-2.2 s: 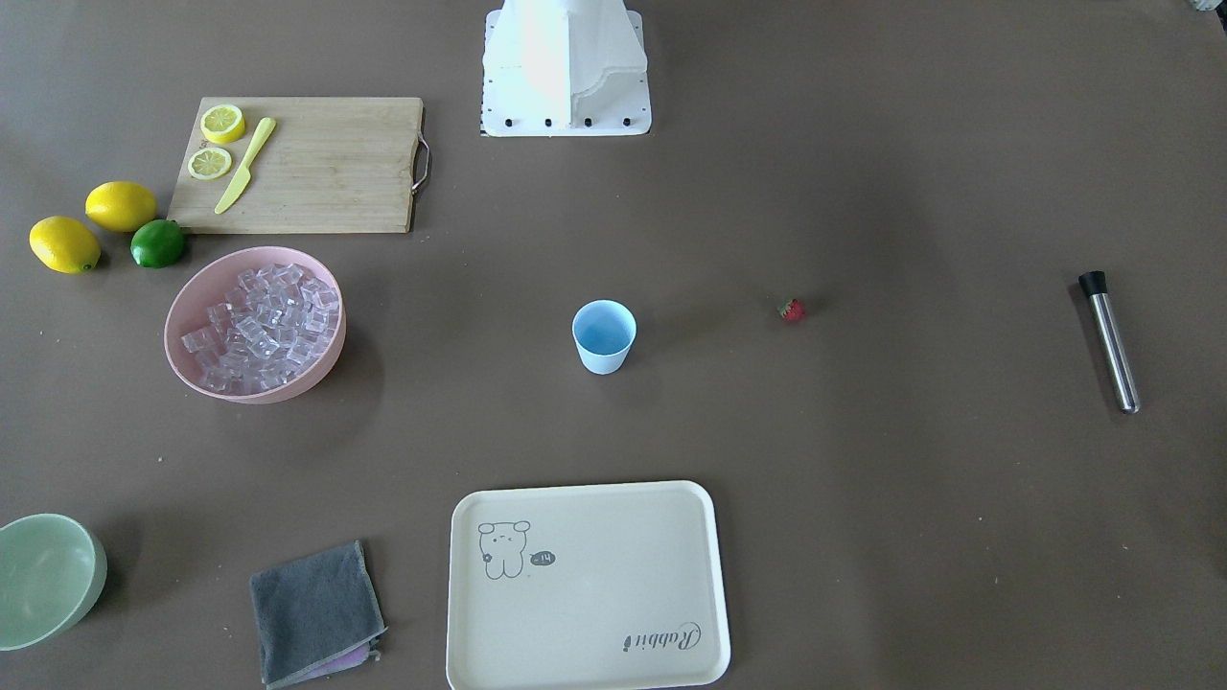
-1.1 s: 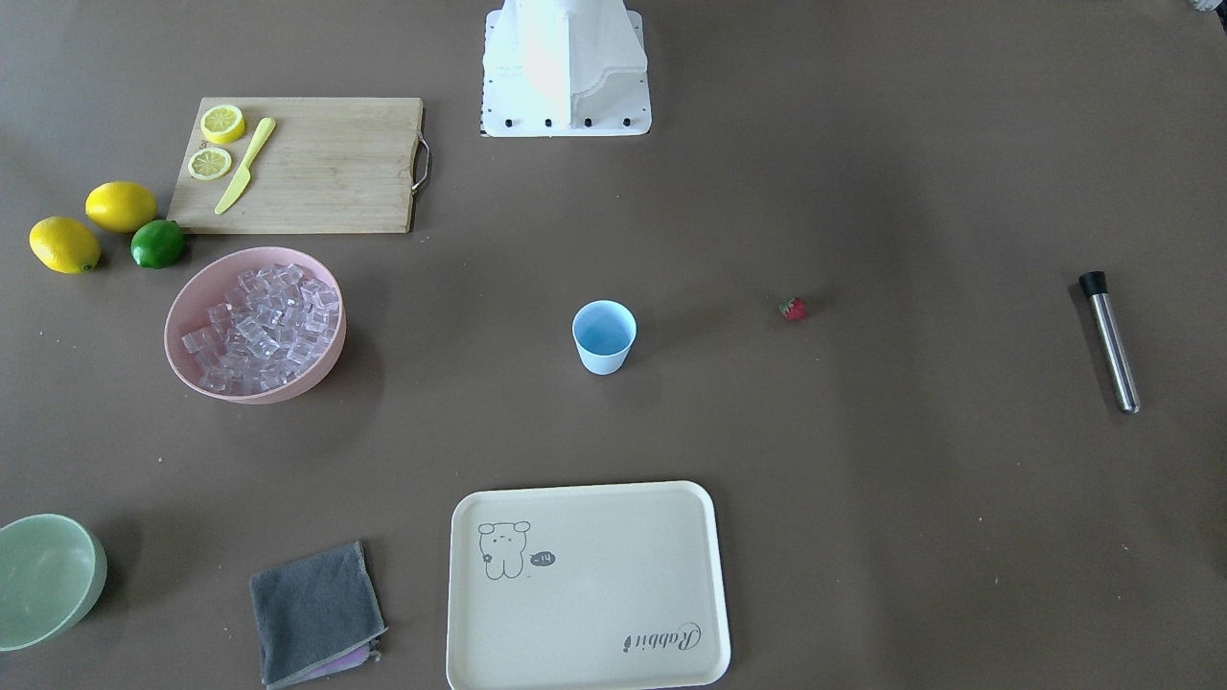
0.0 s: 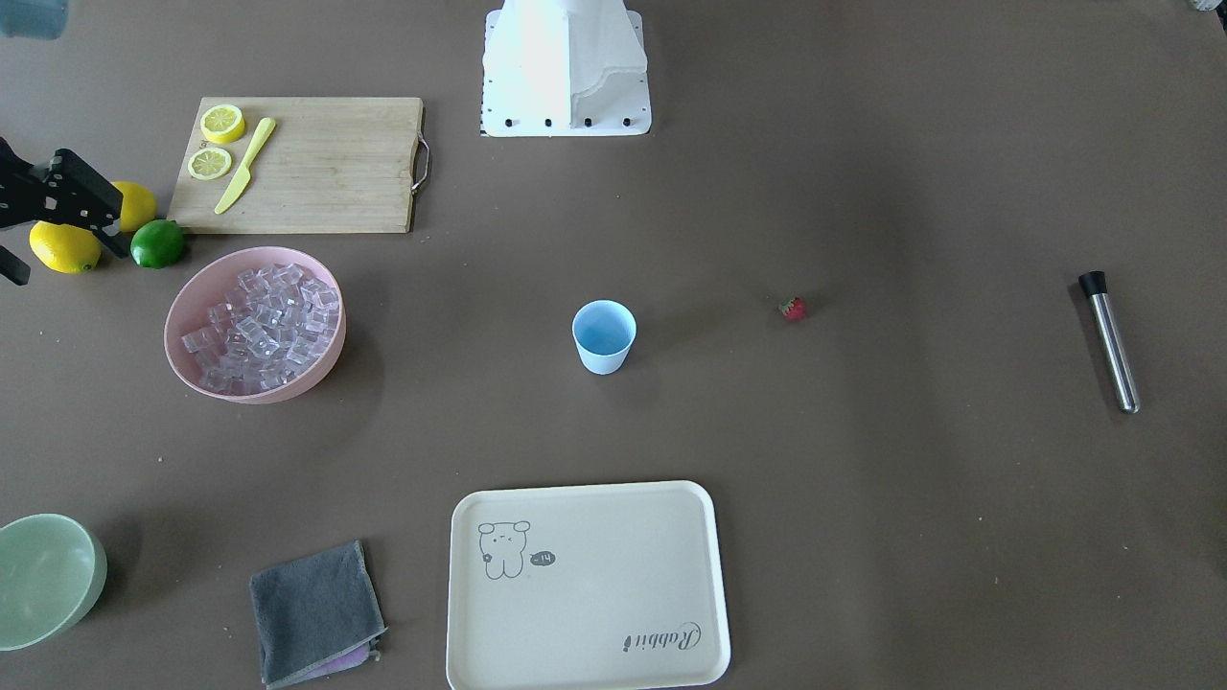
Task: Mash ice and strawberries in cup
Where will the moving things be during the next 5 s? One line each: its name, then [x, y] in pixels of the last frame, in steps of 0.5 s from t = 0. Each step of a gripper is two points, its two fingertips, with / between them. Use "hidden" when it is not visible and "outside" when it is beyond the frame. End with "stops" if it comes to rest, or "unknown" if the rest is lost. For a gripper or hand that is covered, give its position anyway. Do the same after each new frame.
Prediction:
clear ice cube: [247, 328] [247, 328] [247, 328] [247, 328] [247, 328] [248, 328] [248, 328] [249, 328] [257, 325] [279, 318] [302, 311]
robot's right gripper: [121, 251]/[27, 275] [219, 294]/[133, 311] [257, 307]/[179, 320] [281, 329]/[215, 339] [282, 329]/[227, 338] [279, 324]/[224, 333] [281, 321]/[234, 330] [272, 321]/[229, 331] [272, 321]/[234, 330] [263, 325]/[244, 329] [273, 317]/[254, 322]

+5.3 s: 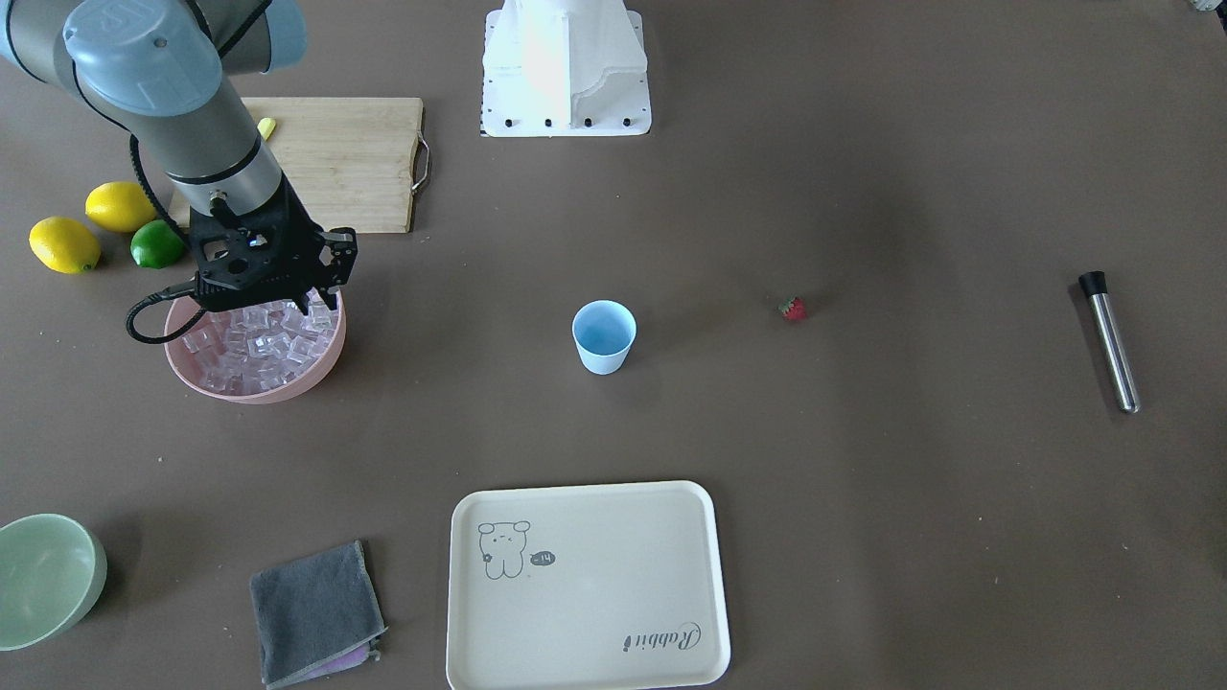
clear ice cube: [316, 307] [436, 297] [547, 289] [579, 305] [598, 321] [604, 336] stops
robot's right gripper: [326, 305]/[306, 310] [436, 278]/[416, 281] [565, 283]/[546, 285] [608, 306]/[589, 307] [616, 307]/[583, 311] [615, 306]/[553, 313] [435, 303]/[371, 313] [269, 293]/[202, 297] [269, 299]/[215, 303] [266, 309]/[219, 312] [263, 313]/[224, 316]

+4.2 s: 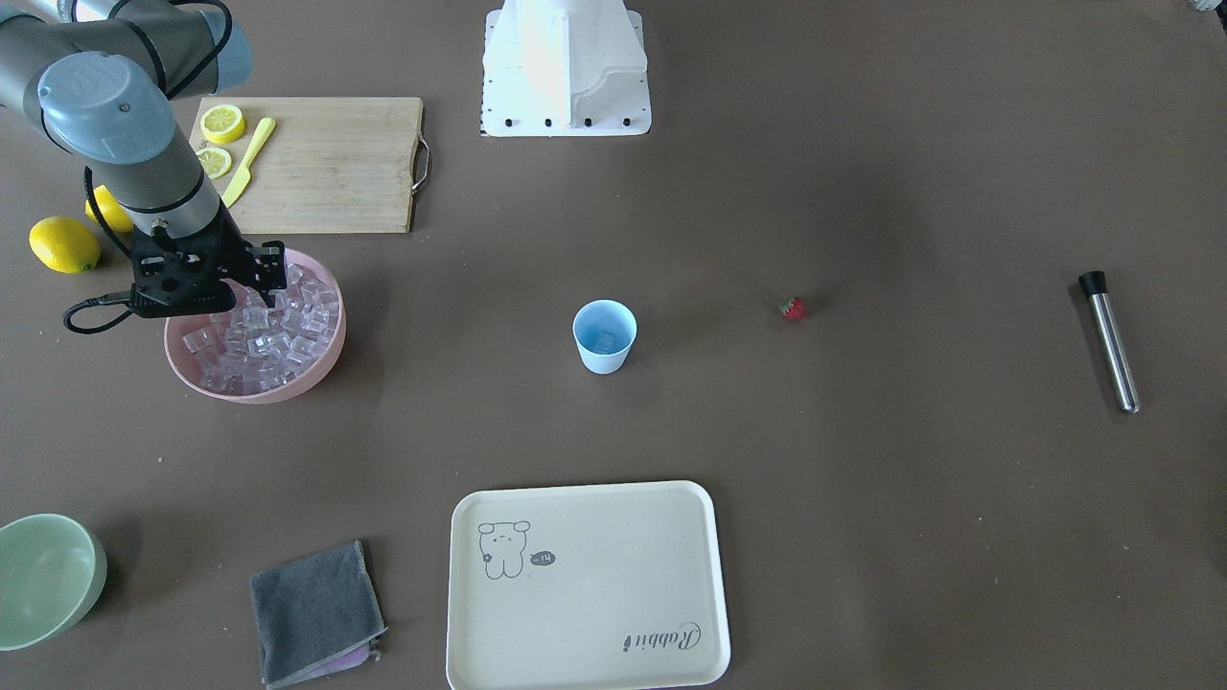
clear ice cube: [240, 307] [243, 312] [249, 315] [256, 318] [279, 319] [386, 311] [493, 303] [551, 316] [591, 337] [600, 342] [602, 343]
robot's right gripper: [271, 303]/[218, 307] [263, 311]/[223, 314] [264, 313]/[226, 316] [263, 315]/[240, 317] [270, 318]/[250, 320] [281, 310]/[261, 312] [464, 299]/[444, 300] [608, 295]/[588, 296] [609, 302]/[584, 302] [613, 287]/[541, 288] [437, 280]/[359, 285]

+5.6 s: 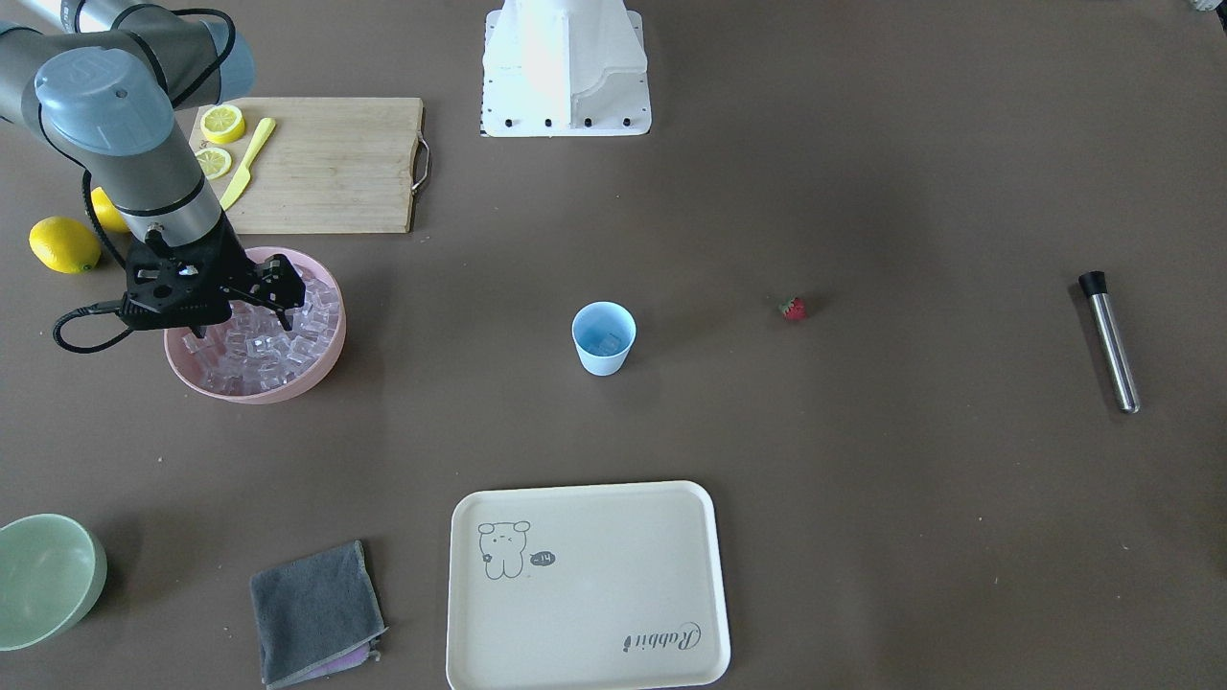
robot's right gripper: [287, 325]/[207, 332] [289, 343]/[214, 350] [300, 343]/[223, 349] [312, 348]/[238, 352] [293, 353]/[257, 355] [275, 346]/[275, 346] [255, 338]/[254, 338] [241, 325]/[183, 323] [228, 318]/[170, 319] [210, 322]/[159, 326] [207, 322]/[156, 326]

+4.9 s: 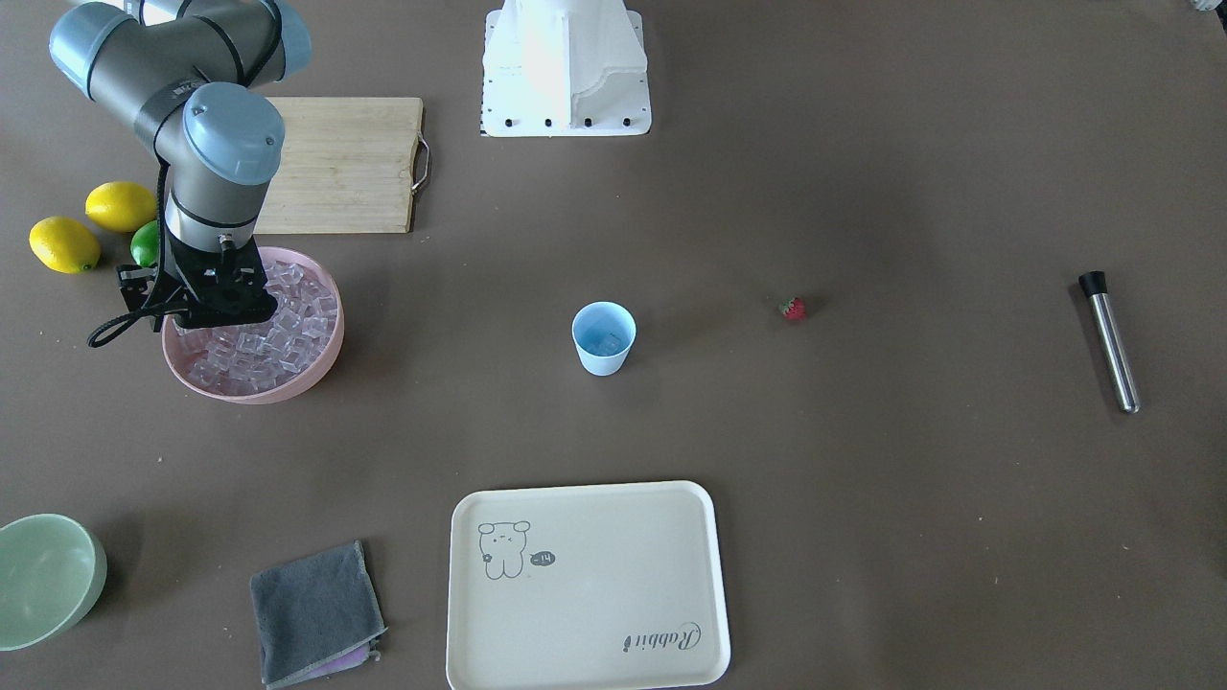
robot's right gripper: [207, 322]/[156, 326] [209, 322]/[162, 326] [204, 325]/[172, 328] [198, 328]/[168, 331] [199, 331]/[164, 335] [208, 334]/[163, 339] [211, 333]/[167, 338] [250, 334]/[175, 343] [281, 350]/[198, 361] [279, 357]/[204, 366] [252, 364]/[233, 366]

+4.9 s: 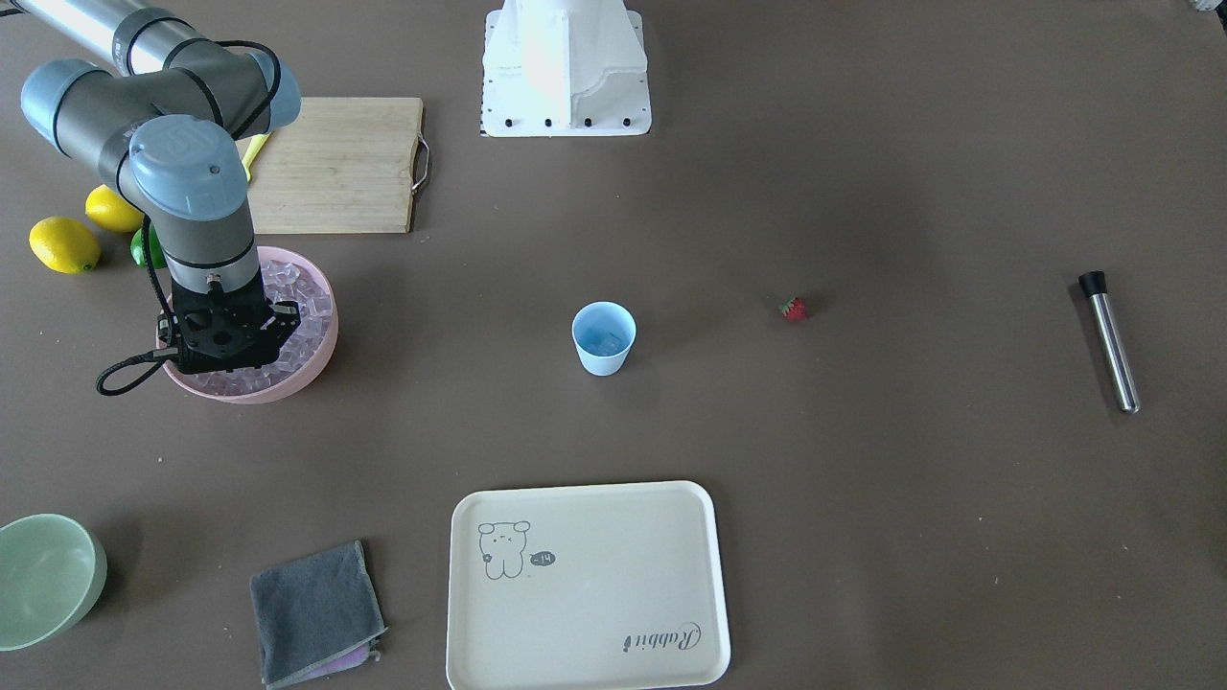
robot's right gripper: [258, 363]/[227, 367] [240, 362]/[240, 362] [220, 356]/[198, 358] [235, 346]/[162, 352] [242, 342]/[168, 347] [228, 344]/[183, 347] [222, 345]/[192, 347] [223, 340]/[207, 341] [228, 330]/[207, 330] [260, 322]/[191, 325] [252, 326]/[195, 329]

